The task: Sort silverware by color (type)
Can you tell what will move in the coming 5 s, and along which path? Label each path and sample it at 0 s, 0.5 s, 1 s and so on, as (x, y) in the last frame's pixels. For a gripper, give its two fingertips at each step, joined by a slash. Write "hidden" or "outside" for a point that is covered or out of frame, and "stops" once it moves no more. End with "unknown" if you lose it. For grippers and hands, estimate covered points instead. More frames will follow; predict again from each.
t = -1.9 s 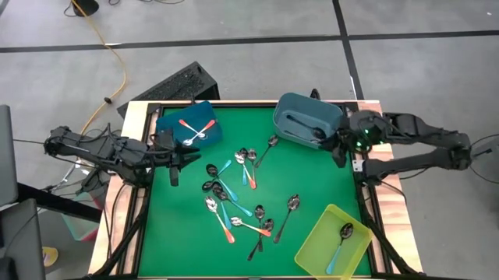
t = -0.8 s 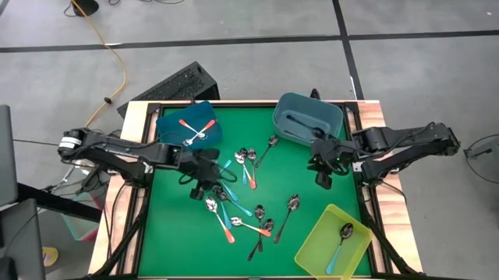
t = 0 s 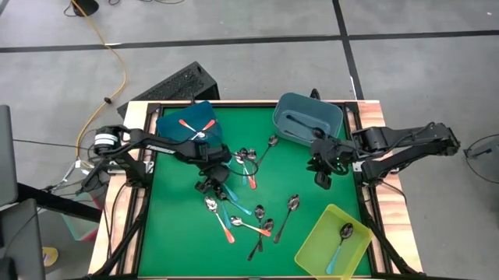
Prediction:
large black spoon with blue handle: (222, 183) (227, 180) (238, 162) (250, 143) (258, 128) (260, 130) (263, 130) (264, 128) (265, 127) (271, 128) (287, 151)
robot's left gripper: (223, 179)/(220, 183) (221, 180)/(220, 180) (234, 174)/(234, 175) (249, 147)/(249, 147) (257, 132)/(257, 132) (258, 134)/(258, 134) (261, 134)/(261, 134) (262, 133)/(262, 133) (262, 133)/(262, 133) (260, 129)/(261, 134) (255, 134)/(256, 139)
robot's right gripper: (306, 170)/(308, 165) (306, 170)/(308, 165) (302, 170)/(303, 164) (289, 161)/(290, 155) (271, 144)/(272, 134) (257, 137)/(260, 122) (258, 125)/(260, 114) (257, 123)/(257, 122) (257, 122)/(258, 121) (260, 118)/(260, 118) (275, 127)/(275, 126)

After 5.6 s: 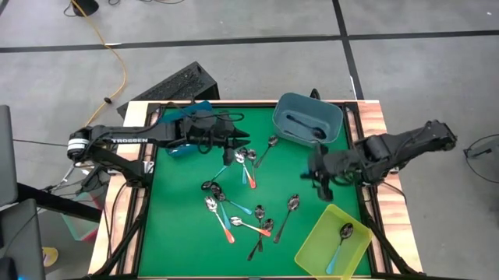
large black spoon with blue handle: (307, 179) (314, 208) (322, 237) (327, 261) hidden hidden hidden hidden hidden (332, 258) (332, 258)
robot's left gripper: (249, 136)/(250, 141) (242, 135)/(243, 140) (240, 134)/(241, 139) (238, 135)/(240, 139) (237, 136)/(238, 141) (237, 136)/(238, 141) (237, 136)/(238, 141) (238, 139)/(239, 144) (237, 146)/(238, 151) (224, 146)/(224, 151) (218, 151)/(217, 156)
robot's right gripper: (302, 181)/(302, 181) (316, 227)/(316, 227) (326, 247)/(326, 246) (331, 256)/(330, 255) (330, 260)/(329, 260) (328, 260)/(328, 259) (329, 261)/(327, 257) (329, 261)/(326, 254) (326, 259)/(322, 252) (316, 231)/(314, 223) (286, 193)/(287, 186)

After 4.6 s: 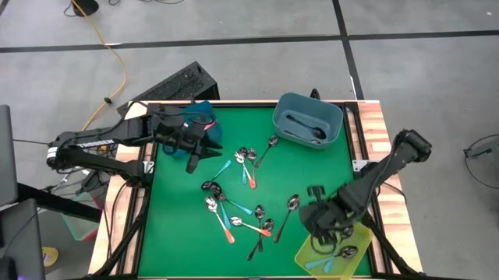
silver spoon with red handle: (246, 170) (246, 170) (246, 170) (246, 170) (246, 170) (246, 170) (246, 171) (246, 169) (243, 154) (236, 123) (232, 117)
robot's left gripper: (221, 149)/(221, 154) (217, 155)/(216, 160) (216, 173)/(213, 179) (217, 173)/(216, 179) (217, 172)/(216, 177) (217, 171)/(216, 176) (217, 170)/(216, 176) (217, 169)/(216, 175) (218, 163)/(218, 169) (213, 138)/(213, 144) (211, 129)/(210, 133)
robot's right gripper: (311, 223)/(310, 215) (280, 191)/(281, 184) (257, 171)/(258, 164) (247, 173)/(250, 166) (245, 179)/(249, 171) (246, 179)/(250, 172) (249, 176)/(251, 173) (250, 176)/(250, 175) (245, 159)/(246, 158) (237, 123)/(237, 122) (233, 120)/(233, 120)

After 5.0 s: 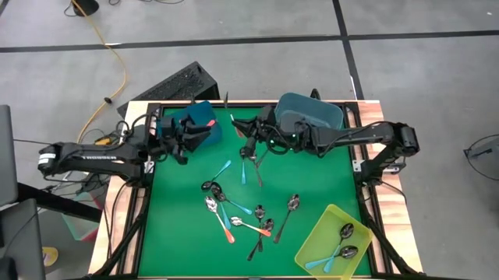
silver spoon with red handle: (232, 117) (228, 122) (225, 126) (221, 130) (220, 133) (220, 136) (219, 136) (218, 132) (218, 128) (209, 119) (198, 117)
robot's left gripper: (211, 129)/(210, 133) (216, 129)/(215, 133) (220, 133)/(219, 137) (218, 128)/(218, 132) (220, 129)/(220, 133) (220, 134)/(220, 134) (220, 133)/(220, 133) (221, 130)/(221, 130) (220, 123)/(220, 123) (212, 113)/(212, 113) (204, 113)/(204, 113)
robot's right gripper: (233, 120)/(233, 120) (223, 131)/(224, 131) (223, 133)/(223, 132) (222, 135)/(222, 135) (219, 140)/(219, 140) (219, 142)/(219, 141) (219, 142)/(219, 140) (221, 142)/(222, 138) (224, 143)/(228, 136) (242, 136)/(245, 129) (262, 133)/(264, 125)

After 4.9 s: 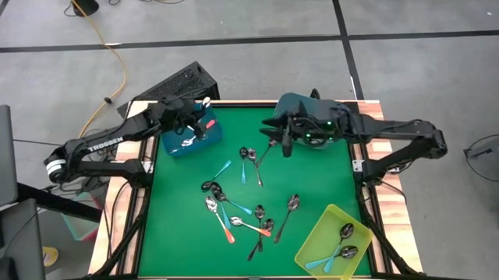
silver spoon with red handle: (198, 116) (199, 121) (193, 121) (189, 126) (187, 125) (187, 132) (186, 134) (186, 135) (186, 135) (186, 135) hidden
robot's left gripper: (204, 113)/(204, 113) (204, 117)/(204, 117) (197, 119)/(197, 119) (193, 123)/(193, 123) (191, 122)/(191, 122) (192, 127)/(194, 127) (194, 118)/(199, 120) (205, 102)/(208, 105) (204, 110)/(205, 114) (205, 120)/(205, 125) (206, 127)/(205, 132)
robot's right gripper: (260, 130)/(263, 122) (263, 144)/(265, 135) (263, 150)/(265, 141) (262, 149)/(265, 140) (262, 149)/(265, 140) (263, 149)/(265, 140) (266, 147)/(269, 139) (265, 157)/(270, 149) (260, 161)/(265, 154) (259, 160)/(260, 152) (287, 206)/(282, 198)

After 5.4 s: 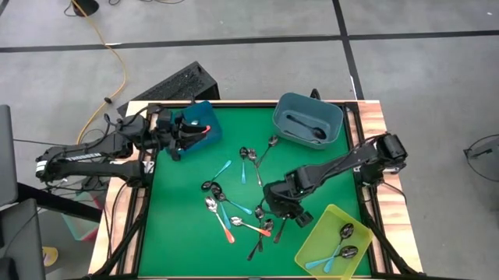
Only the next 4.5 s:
large black spoon: (286, 218) (286, 218) (286, 218) (286, 218) (286, 218) (286, 218) (281, 215) (279, 212) (285, 205) (284, 174)
silver spoon with red handle: (250, 226) (250, 226) (250, 226) (250, 226) (250, 226) (250, 226) (246, 222) (246, 214) stops
black spoon: (260, 239) (260, 239) (260, 239) (260, 239) (260, 239) (260, 239) (260, 237) (258, 228) stops
robot's right gripper: (287, 218)/(282, 211) (290, 217)/(283, 211) (289, 220)/(282, 213) (286, 223)/(280, 216) (291, 219)/(286, 212) (288, 219)/(283, 212) (285, 215)/(284, 213) (286, 216)/(286, 216) (300, 207)/(300, 206) (285, 184)/(285, 184)

